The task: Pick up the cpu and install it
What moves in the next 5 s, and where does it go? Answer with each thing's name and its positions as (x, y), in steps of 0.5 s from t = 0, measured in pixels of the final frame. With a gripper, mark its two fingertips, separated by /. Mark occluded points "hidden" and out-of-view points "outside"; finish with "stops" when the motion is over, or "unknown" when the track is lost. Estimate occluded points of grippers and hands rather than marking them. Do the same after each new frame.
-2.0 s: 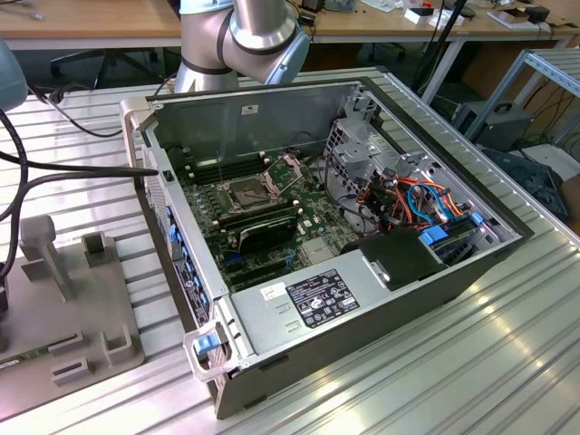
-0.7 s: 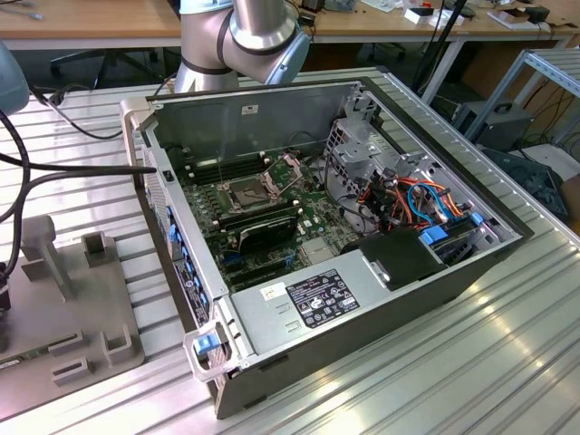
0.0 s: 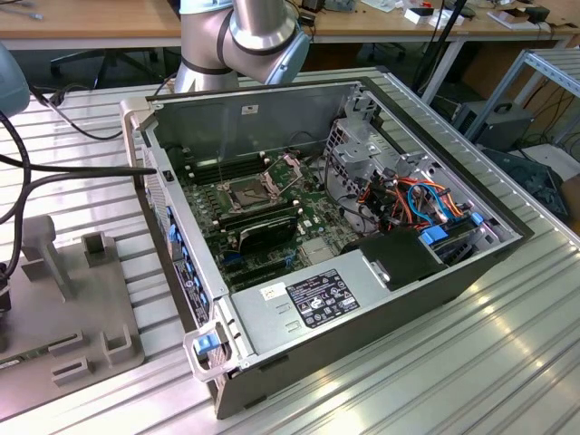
gripper: (3, 324)/outside (2, 323)/outside (2, 323)/outside (3, 323)/outside (3, 323)/outside (1, 324)/outside (1, 324)/outside outside outside outside outside

